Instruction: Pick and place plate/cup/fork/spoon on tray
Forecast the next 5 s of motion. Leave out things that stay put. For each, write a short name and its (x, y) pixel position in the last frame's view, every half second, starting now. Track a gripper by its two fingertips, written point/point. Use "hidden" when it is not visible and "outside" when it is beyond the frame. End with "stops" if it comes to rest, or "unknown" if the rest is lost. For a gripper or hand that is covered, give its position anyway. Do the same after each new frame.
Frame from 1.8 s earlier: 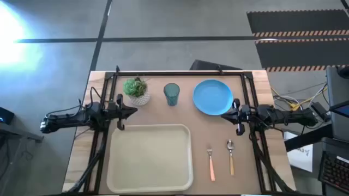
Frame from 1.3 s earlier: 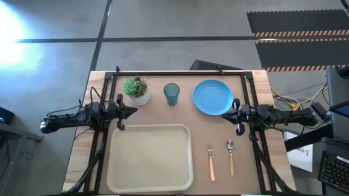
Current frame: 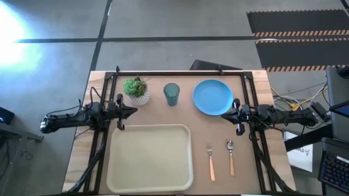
robot's left gripper: (138, 110)/(138, 110) (138, 110)/(138, 110) (138, 110)/(138, 110) (134, 102)/(134, 102) (121, 93)/(121, 93) (112, 90)/(112, 90) (107, 85)/(106, 90) (114, 82)/(114, 88) (114, 78)/(115, 84) (118, 79)/(119, 86) (120, 81)/(120, 87)
robot's right gripper: (220, 117)/(220, 117) (220, 115)/(220, 115) (221, 110)/(221, 110) (224, 107)/(224, 107) (228, 104)/(228, 104) (241, 99)/(241, 98) (223, 101)/(222, 97) (217, 114)/(219, 111) (226, 131)/(229, 128) (233, 161)/(236, 159) (233, 170)/(238, 169)

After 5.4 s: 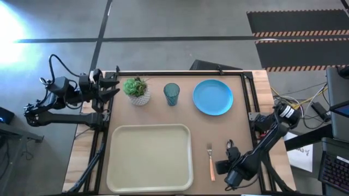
spoon with yellow handle: (231, 157) (231, 157) (231, 157) (231, 157) (231, 157) (230, 156) (221, 152) (196, 141) (182, 149) (182, 154) (180, 159)
robot's right gripper: (227, 168)/(232, 167) (230, 165)/(235, 164) (230, 162)/(235, 161) (229, 161)/(234, 160) (228, 160)/(232, 160) (229, 160)/(229, 160) (217, 154)/(217, 154) (192, 139)/(192, 139) (178, 150)/(179, 150) (179, 158)/(179, 158) (176, 161)/(177, 161)

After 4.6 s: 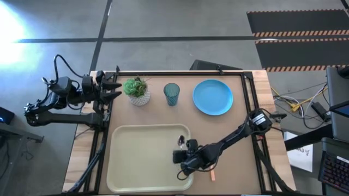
spoon with yellow handle: (183, 155) (179, 161) stops
fork with pink handle: (211, 162) (211, 162) (211, 162) (211, 162) (211, 162) (211, 162) (211, 162) (211, 162) (210, 161) (203, 158) (183, 155)
robot's right gripper: (180, 154)/(181, 154) (177, 163)/(178, 163) (177, 163)/(179, 162) (176, 162)/(180, 162) (192, 164)/(197, 164) (203, 169)/(209, 169) (208, 166)/(214, 166) (205, 168)/(211, 168) (208, 168)/(209, 168) (204, 160)/(205, 160) (183, 152)/(184, 151)

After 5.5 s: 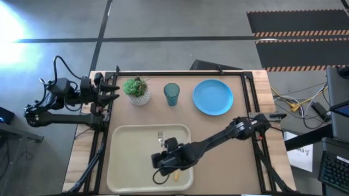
spoon with yellow handle: (178, 162) (178, 162) (178, 162) (178, 162) (178, 162) (178, 162) (178, 162) (178, 162) (178, 162) (192, 166) (207, 170)
fork with pink handle: (164, 151) (167, 157) (169, 160) (168, 161) (168, 162) (168, 162) (168, 162) (168, 162) (168, 162) (182, 164) (196, 167)
beige tray: (151, 158) (151, 158) (151, 158) (151, 158) (151, 158) (151, 158) (151, 158) (151, 158) (151, 158) (165, 158) (179, 159)
robot's right gripper: (163, 155)/(164, 154) (167, 164)/(167, 164) (170, 164)/(171, 164) (168, 166)/(168, 166) (166, 166)/(170, 166) (168, 161)/(170, 161) (182, 173)/(182, 173) (185, 176)/(185, 176) (189, 175)/(189, 175) (200, 179)/(200, 179) (215, 188)/(215, 188)

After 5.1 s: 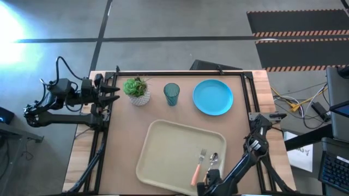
robot's left gripper: (122, 90)/(121, 96) (122, 91)/(122, 97) (140, 105)/(140, 105) (154, 112)/(154, 112) (160, 116)/(160, 116) (164, 118)/(164, 118) (160, 124)/(160, 124) (163, 118)/(163, 118) (161, 108)/(161, 108) (148, 103)/(148, 103) (147, 103)/(147, 103)
robot's right gripper: (217, 187)/(217, 187) (217, 176)/(217, 176) (201, 156)/(201, 156) (201, 149)/(201, 149) (201, 150)/(201, 150) (199, 151)/(199, 151) (199, 152)/(199, 152) (199, 152)/(199, 152) (206, 156)/(206, 156) outside outside

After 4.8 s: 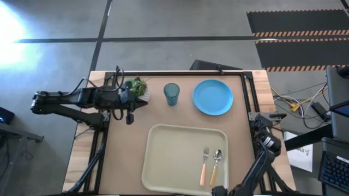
spoon with yellow handle: (215, 168) (215, 167) (215, 165) (214, 163) (213, 160) stops
fork with pink handle: (204, 167) (204, 165) (204, 164) (204, 162) (203, 160) stops
robot's left gripper: (147, 102)/(147, 102) (147, 103)/(147, 103) (148, 102)/(148, 102) (148, 103)/(148, 103) (146, 102)/(146, 102) (142, 100)/(142, 100) (137, 98)/(137, 98) (133, 96)/(133, 96) stops
robot's right gripper: outside outside outside (215, 192)/(215, 192) (205, 182)/(205, 182) (191, 133)/(192, 133) (208, 107)/(208, 107) (210, 114)/(213, 111) (202, 113)/(205, 109) (203, 117)/(205, 113) (202, 116)/(204, 113)

